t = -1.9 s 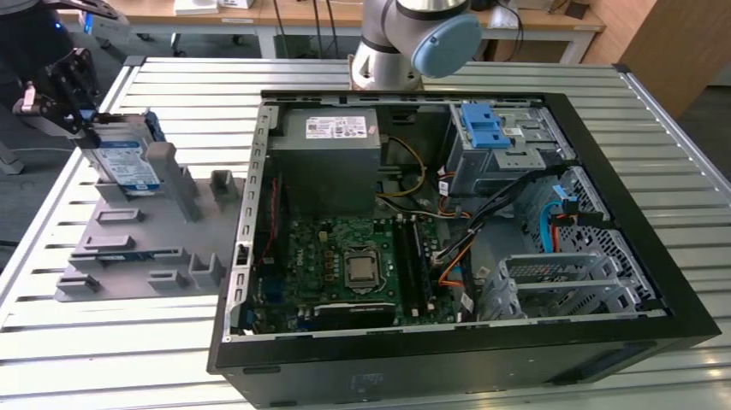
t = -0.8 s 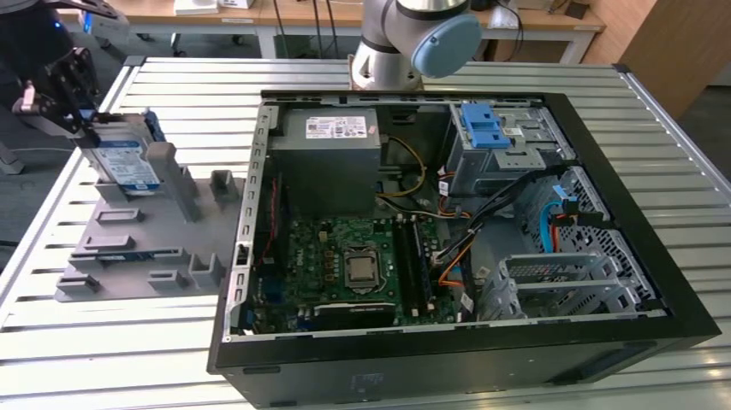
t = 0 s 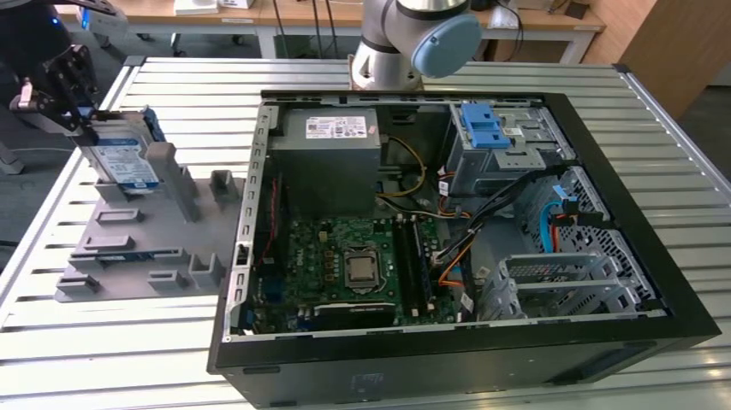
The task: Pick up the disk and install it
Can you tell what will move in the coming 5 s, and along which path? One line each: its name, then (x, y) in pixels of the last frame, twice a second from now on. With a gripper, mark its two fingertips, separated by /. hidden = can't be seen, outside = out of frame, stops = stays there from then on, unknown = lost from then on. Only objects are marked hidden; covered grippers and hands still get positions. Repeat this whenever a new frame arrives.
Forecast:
hard disk in blue caddy: (124, 154) (124, 153) (124, 152) (122, 149) (120, 147) (118, 144) (116, 142) (115, 140) (114, 137) stops
gripper: (99, 136)/(92, 149) (99, 135)/(91, 149) (98, 134)/(91, 147) (96, 131)/(89, 145) (94, 128)/(87, 142) (93, 126)/(85, 139) (91, 123)/(83, 137) (89, 121)/(81, 134) (87, 118)/(79, 131) stops

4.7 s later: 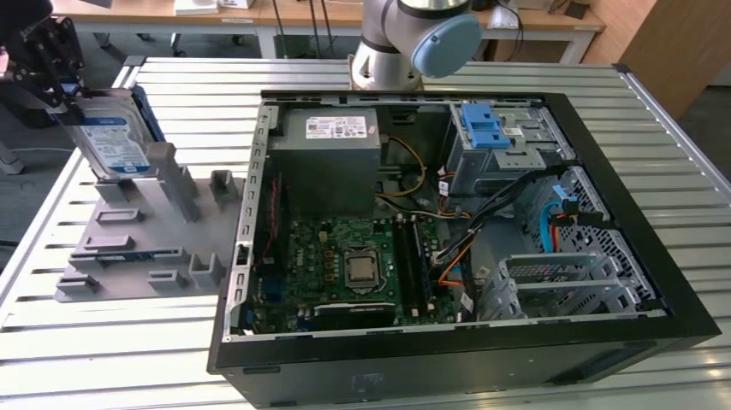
gripper: (85, 115)/(77, 128) (84, 113)/(76, 126) (83, 111)/(74, 125) (83, 110)/(75, 124) (84, 108)/(75, 122) (83, 108)/(75, 121) (82, 108)/(75, 121) (82, 107)/(74, 120) (81, 105)/(73, 119) stops

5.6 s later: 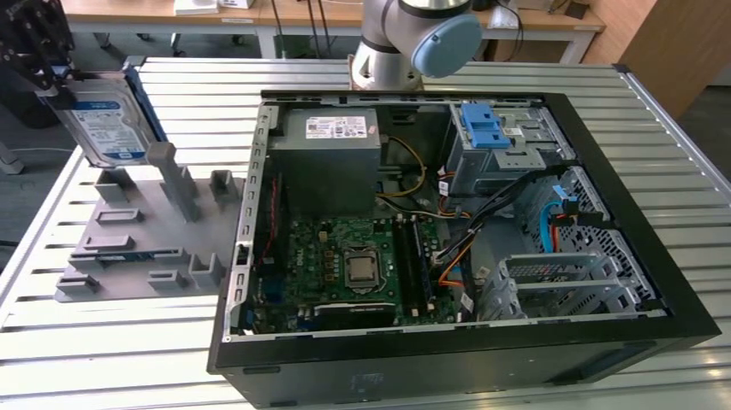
gripper: (77, 99)/(69, 113) (76, 97)/(67, 111) (74, 95)/(66, 109) (73, 93)/(65, 107) (73, 93)/(64, 106) (72, 92)/(64, 105) (72, 91)/(63, 105) stops

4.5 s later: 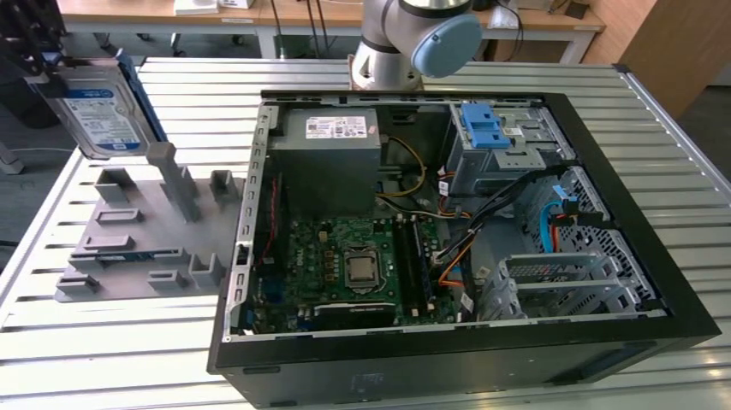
gripper: (69, 88)/(61, 101) (69, 87)/(60, 100) (68, 85)/(59, 99) (67, 84)/(58, 98) (66, 83)/(57, 97) (66, 82)/(57, 96) (65, 81)/(56, 94) (64, 79)/(55, 93) stops

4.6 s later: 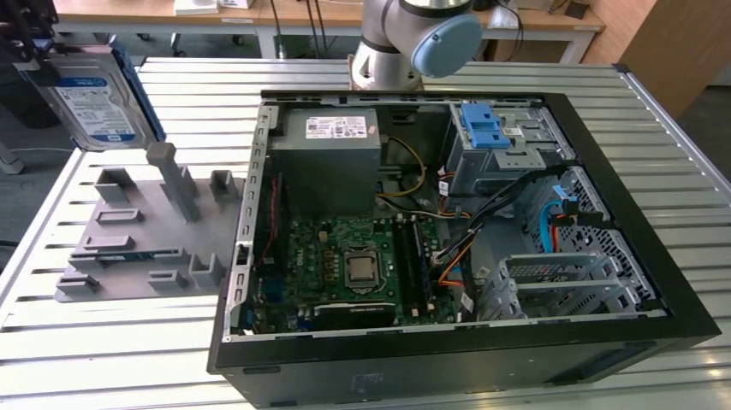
gripper: (62, 76)/(52, 90) (61, 75)/(52, 88) (60, 73)/(50, 87) (58, 71)/(49, 85) (57, 70)/(48, 83) (56, 68)/(47, 82) (56, 68)/(46, 81) (55, 67)/(46, 80) (55, 66)/(45, 79) stops

